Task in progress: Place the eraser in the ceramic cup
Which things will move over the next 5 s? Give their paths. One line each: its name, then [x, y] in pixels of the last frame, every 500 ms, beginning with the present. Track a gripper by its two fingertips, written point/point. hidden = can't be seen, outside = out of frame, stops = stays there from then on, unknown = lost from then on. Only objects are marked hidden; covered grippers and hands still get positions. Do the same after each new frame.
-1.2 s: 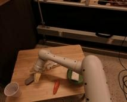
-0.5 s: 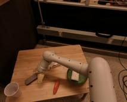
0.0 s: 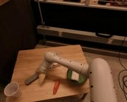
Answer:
robot's right gripper: [36, 72]/[40, 83] [37, 74]/[38, 79] [37, 77]/[38, 77] [37, 77]/[38, 78] [37, 77]/[38, 77] [37, 77]/[38, 77] [38, 77]/[38, 77] [38, 77]/[38, 77] [38, 77]/[38, 77] [37, 77]/[38, 78] [37, 74]/[38, 81]

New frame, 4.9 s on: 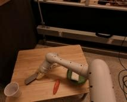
gray eraser: [32, 78] [32, 78] [32, 77] [32, 76] [32, 76] [32, 75] [32, 75] [32, 74] [32, 73] [32, 73] [32, 72]
robot's right gripper: [37, 75]/[38, 80] [37, 74]/[38, 80] [37, 77]/[38, 77] [37, 77]/[38, 78] [37, 77]/[38, 77] [37, 77]/[38, 77] [37, 77]/[38, 77] [38, 77]/[38, 77] [39, 74]/[39, 74] [39, 72]/[39, 73] [39, 69]/[39, 70]

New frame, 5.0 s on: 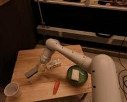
gray eraser: [32, 72] [31, 72] [30, 73] [28, 73] [27, 74] [25, 74] [24, 74] [22, 75] [21, 75] [20, 75] [18, 76]
robot's right gripper: [39, 69]/[39, 70] [37, 68]/[38, 69] [32, 70]/[32, 70] [30, 69]/[31, 70] [29, 69]/[29, 70] [28, 69]/[28, 70] [27, 70]/[27, 70] [26, 70]/[26, 71] [26, 70]/[26, 71] [25, 70]/[26, 71] [25, 70]/[26, 72]

